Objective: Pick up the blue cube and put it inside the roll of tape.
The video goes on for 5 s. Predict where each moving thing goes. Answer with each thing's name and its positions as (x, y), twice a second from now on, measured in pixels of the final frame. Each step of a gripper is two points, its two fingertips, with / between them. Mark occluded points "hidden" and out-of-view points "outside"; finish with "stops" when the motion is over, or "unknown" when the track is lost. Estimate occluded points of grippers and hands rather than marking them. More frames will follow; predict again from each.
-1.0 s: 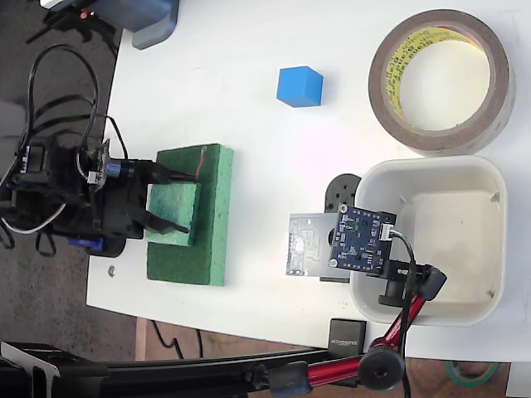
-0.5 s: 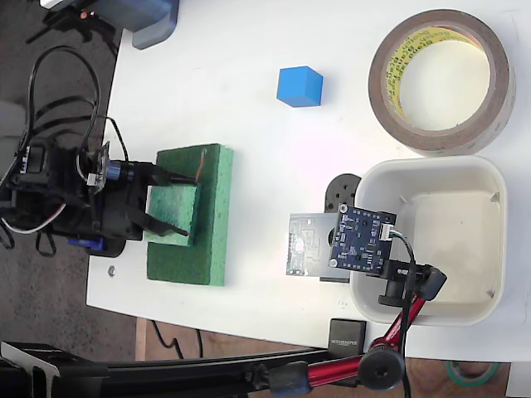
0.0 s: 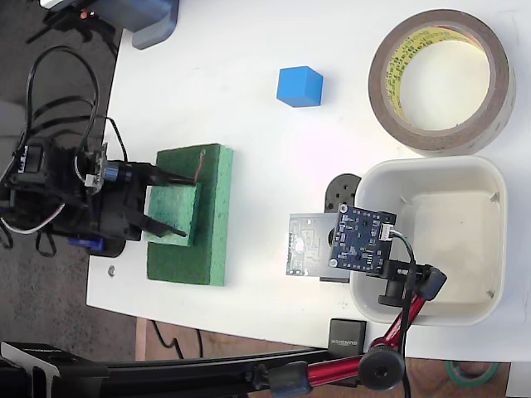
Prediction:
blue cube: (300, 86) (300, 86) (300, 86) (300, 86) (300, 86) (300, 86) (303, 86) (349, 57) (389, 59) (428, 69) (441, 63)
black robot gripper: (194, 182)/(187, 235) (176, 178)/(167, 235) (224, 102)/(215, 158) (275, 52)/(266, 103) (291, 56)/(283, 106) (307, 61)/(300, 108) (313, 63)/(311, 103) (356, 29)/(360, 74) (386, 29)/(392, 79) (414, 36)/(420, 91) (349, 61)/(344, 123)

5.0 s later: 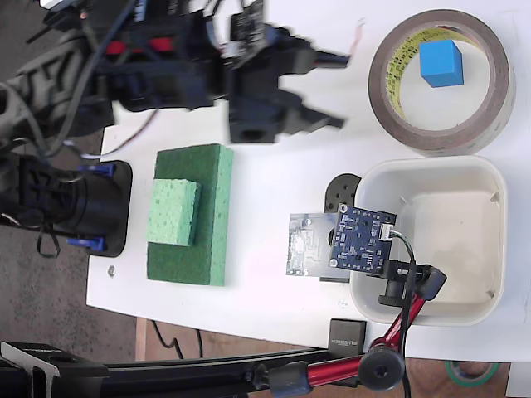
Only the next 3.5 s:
black robot gripper: (349, 61)/(344, 123) (219, 157)/(207, 217) (195, 187)/(183, 241) stops

